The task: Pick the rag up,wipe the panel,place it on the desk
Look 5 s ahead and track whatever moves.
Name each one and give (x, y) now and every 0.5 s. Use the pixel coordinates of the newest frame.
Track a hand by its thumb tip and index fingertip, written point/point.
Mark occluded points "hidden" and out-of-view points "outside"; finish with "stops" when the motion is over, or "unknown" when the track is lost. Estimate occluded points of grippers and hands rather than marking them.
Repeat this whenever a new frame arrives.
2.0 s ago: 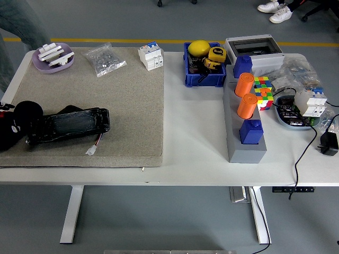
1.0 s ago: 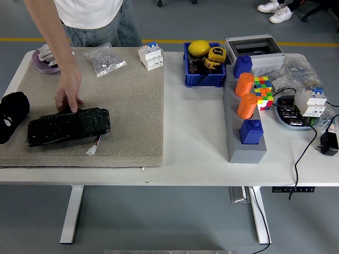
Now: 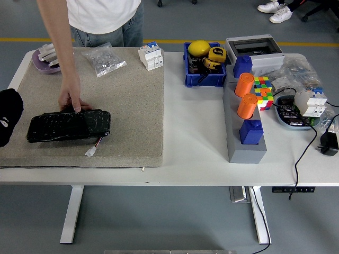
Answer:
black rag: (6, 115) (20, 127) (34, 126) (62, 126) (88, 127) (95, 127) (76, 124) (48, 123) (32, 124) (45, 123) (76, 124)
white and black robot hand: (7, 124)/(3, 108) (27, 130)/(22, 116) (40, 130)/(35, 116) (65, 130)/(63, 115) (91, 133)/(91, 117) (99, 133)/(100, 117) (79, 130)/(79, 114) (51, 128)/(49, 113) (36, 128)/(33, 113) (48, 127)/(46, 112) (80, 128)/(79, 113)

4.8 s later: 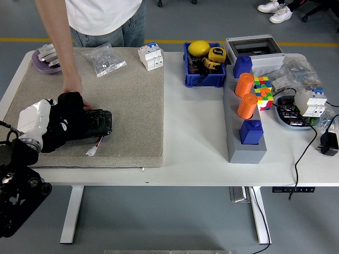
black rag: (64, 122) (95, 125) (83, 124) (66, 123) (33, 125) (26, 127) (51, 125) (84, 126) (104, 129) (83, 124) (56, 123)
white and black robot hand: (66, 126)/(65, 111) (100, 131)/(101, 115) (86, 129)/(87, 113) (69, 128)/(68, 113) (37, 130)/(35, 114) (31, 131)/(28, 115) (54, 129)/(53, 114) (87, 132)/(88, 115) (108, 135)/(110, 119) (87, 130)/(87, 114) (58, 129)/(57, 113)

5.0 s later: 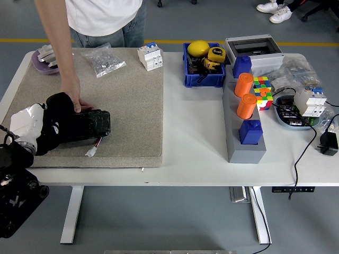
black rag: (56, 123) (28, 125) (18, 126) (13, 127) stops
white and black robot hand: (58, 129)/(57, 113) (31, 130)/(28, 114) (22, 130)/(19, 116) (18, 132)/(14, 117) (18, 133)/(15, 118) (17, 132)/(13, 113) (17, 123)/(11, 99) (20, 103)/(9, 84) (8, 91)/(3, 80) outside outside
human hand: (78, 112)/(74, 110) (78, 112)/(74, 110) (79, 111)/(75, 110) (74, 76)/(75, 78) (66, 23)/(74, 30) outside outside outside outside outside outside

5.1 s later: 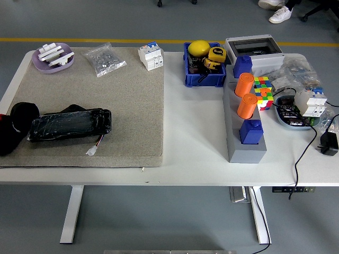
white and black robot hand: outside outside outside outside outside outside outside (1, 122)/(3, 96) (11, 126)/(5, 98) (17, 130)/(7, 103) (16, 130)/(9, 110)
human hand: outside outside outside outside outside outside outside outside (8, 2)/(9, 8) (40, 36)/(43, 43) (70, 90)/(68, 92)

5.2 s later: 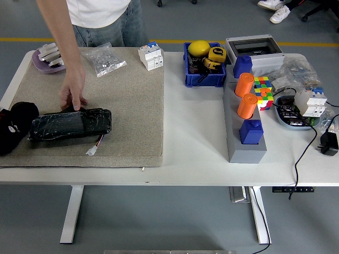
black rag: (14, 127) (10, 122) (5, 108) (13, 120) (27, 125) (52, 124) (82, 125) (97, 126) (92, 125) (61, 124) (34, 126)
white and black robot hand: (16, 130)/(9, 113) (13, 126)/(7, 113) (5, 116)/(1, 102) (19, 123)/(13, 108) (33, 128)/(28, 113) (57, 128)/(54, 113) (87, 129)/(86, 114) (102, 130)/(102, 114) (97, 129)/(97, 113) (66, 129)/(63, 114) (38, 129)/(35, 115)

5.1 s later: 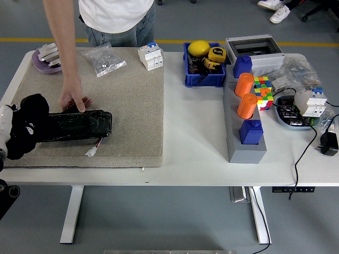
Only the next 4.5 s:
black rag: (29, 126) (33, 126) (60, 124) (88, 127) (99, 129) (82, 127) (50, 125) (26, 128) (41, 126) (77, 127)
white and black robot hand: (33, 130)/(29, 115) (38, 130)/(34, 115) (65, 128)/(63, 113) (94, 132)/(92, 116) (105, 134)/(104, 118) (87, 132)/(85, 116) (54, 130)/(51, 115) (30, 132)/(25, 117) (44, 130)/(41, 115) (81, 131)/(80, 116)

